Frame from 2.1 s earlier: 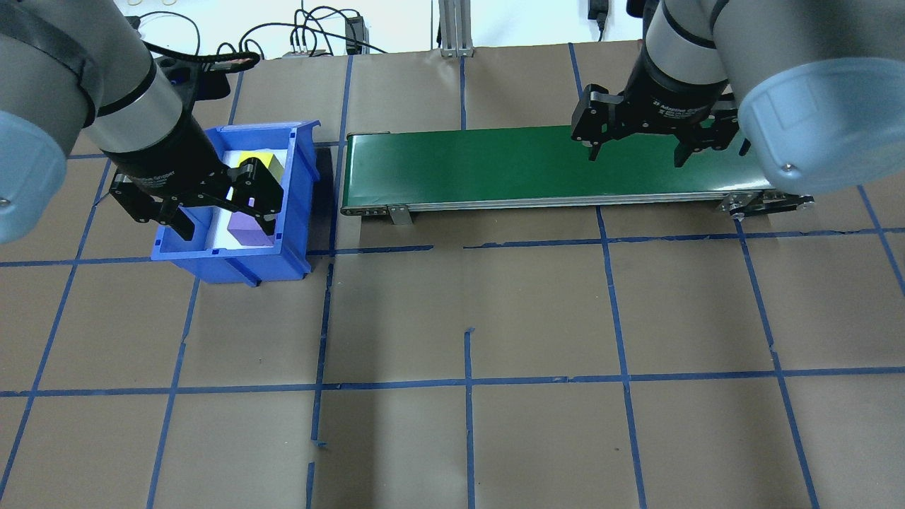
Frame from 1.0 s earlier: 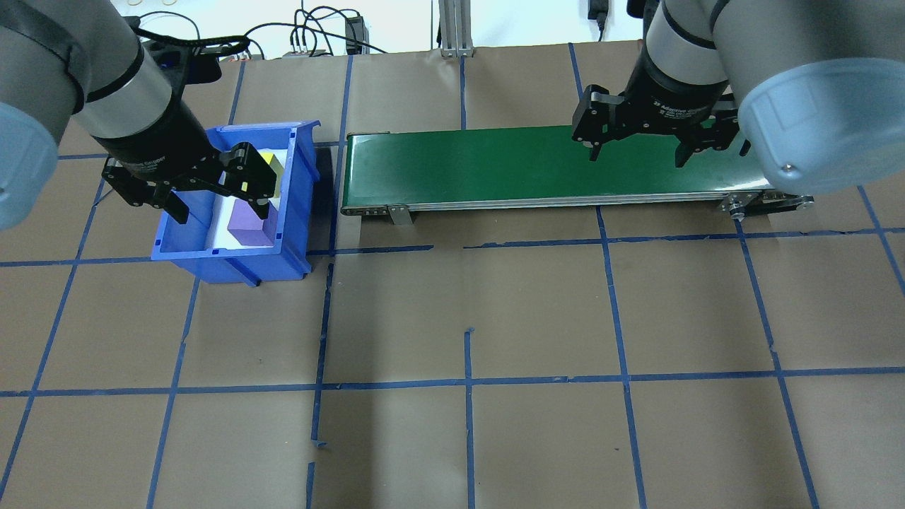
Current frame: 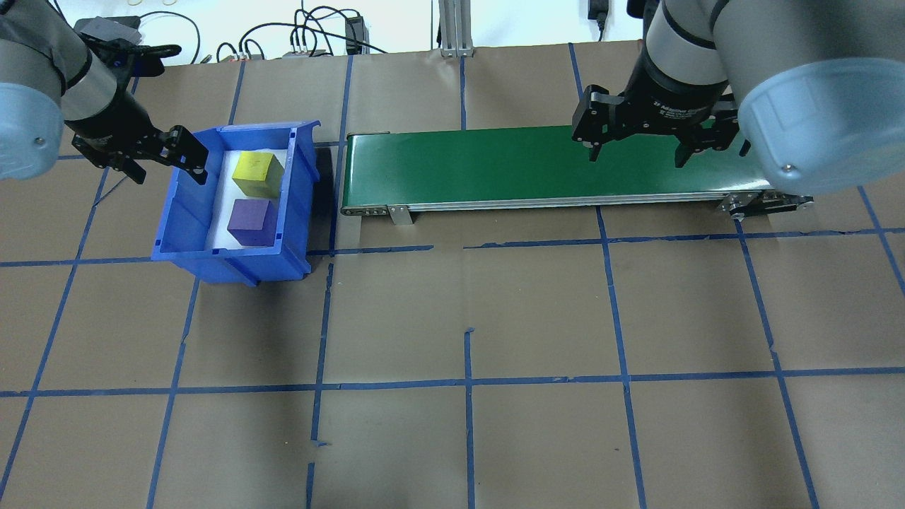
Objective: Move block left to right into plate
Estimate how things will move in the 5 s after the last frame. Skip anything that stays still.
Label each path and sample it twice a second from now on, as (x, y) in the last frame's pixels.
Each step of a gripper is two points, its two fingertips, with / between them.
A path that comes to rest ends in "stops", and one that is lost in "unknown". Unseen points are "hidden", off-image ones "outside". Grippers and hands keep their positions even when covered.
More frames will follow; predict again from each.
purple cube: (253, 222) (253, 222) (253, 222) (253, 222) (253, 222) (253, 222) (253, 222) (251, 219) (246, 180) (275, 128) (330, 124)
left gripper: (140, 181)/(202, 181) (169, 202)/(228, 197) (188, 216)/(244, 208) (199, 218)/(253, 209) (209, 214)/(261, 204) (218, 212)/(267, 203) (224, 221)/(273, 211) (225, 223)/(271, 217) (218, 179)/(263, 180) (248, 127)/(293, 129) (303, 124)/(348, 125)

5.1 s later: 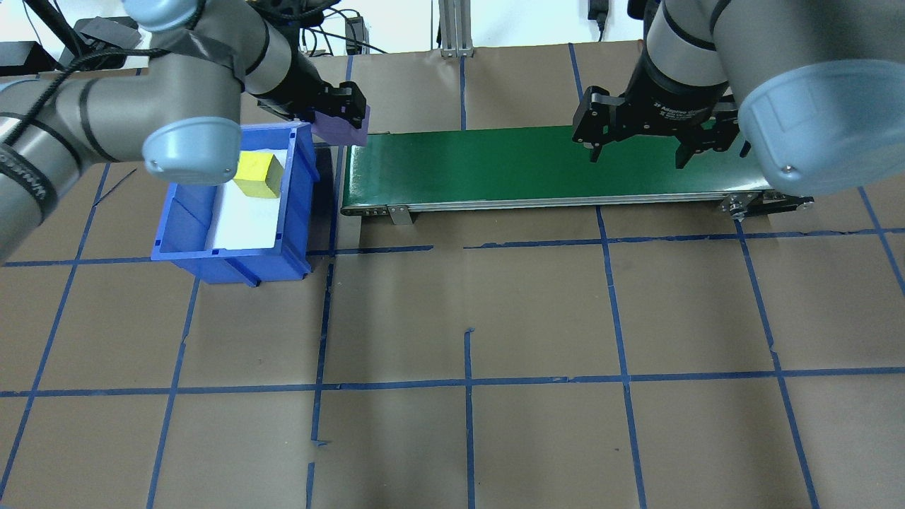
purple cube: (341, 123) (381, 145) (406, 152) (424, 149) (443, 148) (462, 147) (481, 147) (500, 147) (519, 146) (538, 144) (556, 144)
yellow cube: (257, 174) hidden (257, 174) (257, 174) (257, 174) (257, 174) (257, 174) (257, 164) (275, 122) (337, 136) (362, 156)
left gripper: (314, 123)/(359, 124) (356, 144)/(400, 145) (336, 141)/(393, 136) (264, 127)/(327, 124) (218, 145)/(276, 145) (217, 162)/(269, 162) (230, 168)/(277, 169) (232, 153)/(271, 158) (247, 110)/(288, 115) (310, 125)/(350, 129) (329, 142)/(372, 144)
right gripper: (594, 160)/(679, 167) (594, 160)/(679, 167) (595, 160)/(680, 167) (595, 160)/(680, 167) (603, 151)/(688, 158) (638, 129)/(714, 140) (690, 102)/(750, 117) (691, 119)/(744, 135) (686, 124)/(738, 139) stops

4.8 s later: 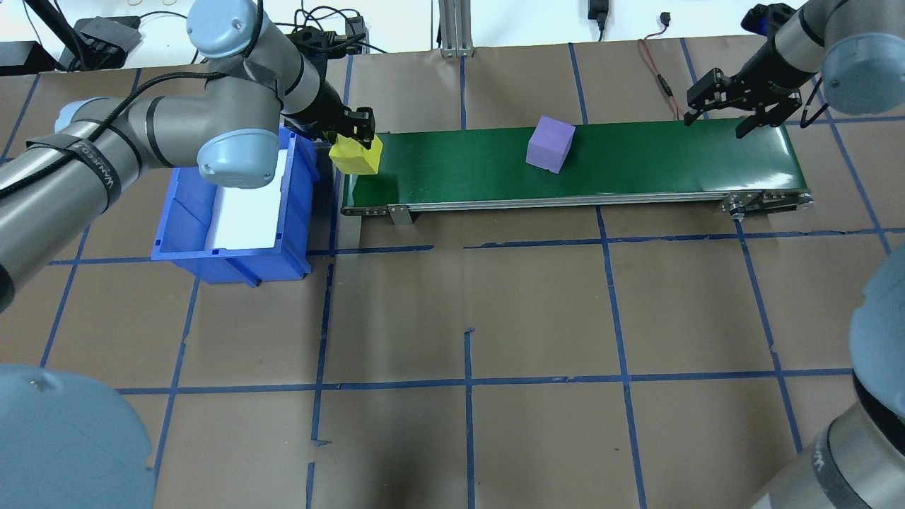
purple cube: (550, 144) (568, 143) (585, 142) (607, 141) (626, 141) (643, 140) (661, 139) (681, 139) (692, 139) (700, 142) (716, 144)
yellow cube: (356, 153) (372, 162) (389, 162) (410, 161) (428, 160) (446, 159) (464, 158) (482, 158) (492, 158) (517, 156) (534, 156)
left gripper: (331, 141)/(369, 146) (324, 143)/(377, 142) (271, 151)/(335, 150) (196, 177)/(274, 179) (167, 197)/(252, 199) (164, 193)/(251, 194) (160, 184)/(248, 186) (164, 187)/(252, 190) (165, 182)/(252, 185) (161, 177)/(249, 180) (158, 177)/(246, 180)

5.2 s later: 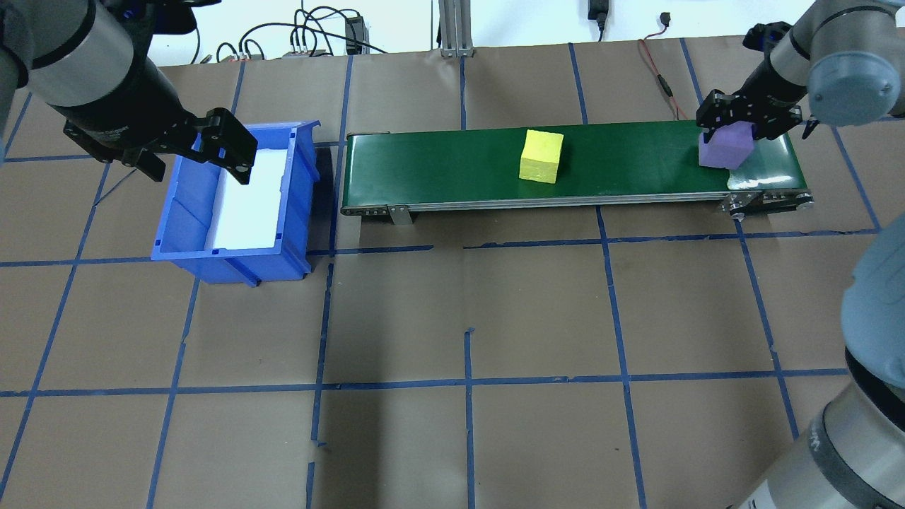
purple cube: (725, 144) (891, 177) hidden hidden hidden hidden hidden hidden hidden hidden hidden
yellow cube: (540, 156) (567, 154) (585, 154) (605, 153) (619, 152) (635, 151) (654, 150) (679, 149) (697, 150) (709, 152) (738, 153)
right gripper: (704, 139)/(755, 137) (877, 171)/(904, 170) outside outside outside outside (820, 148)/(860, 157) (715, 127)/(767, 142) (675, 130)/(729, 145) (679, 144)/(739, 151) (713, 152)/(768, 150)

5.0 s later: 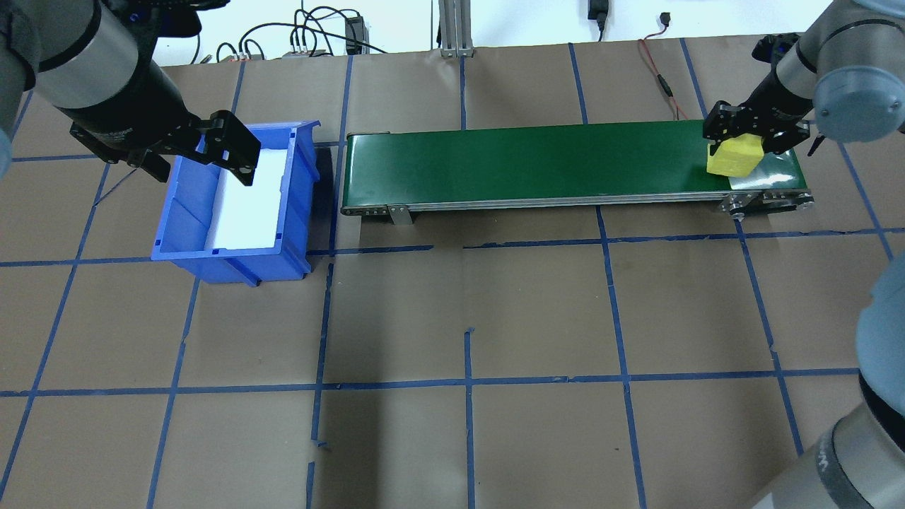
yellow cube: (735, 153) (766, 160) hidden hidden hidden hidden hidden hidden hidden hidden hidden
right gripper: (710, 151)/(765, 150) (740, 160)/(796, 154) outside outside outside outside outside outside outside (700, 140)/(795, 146) (654, 150)/(748, 153)

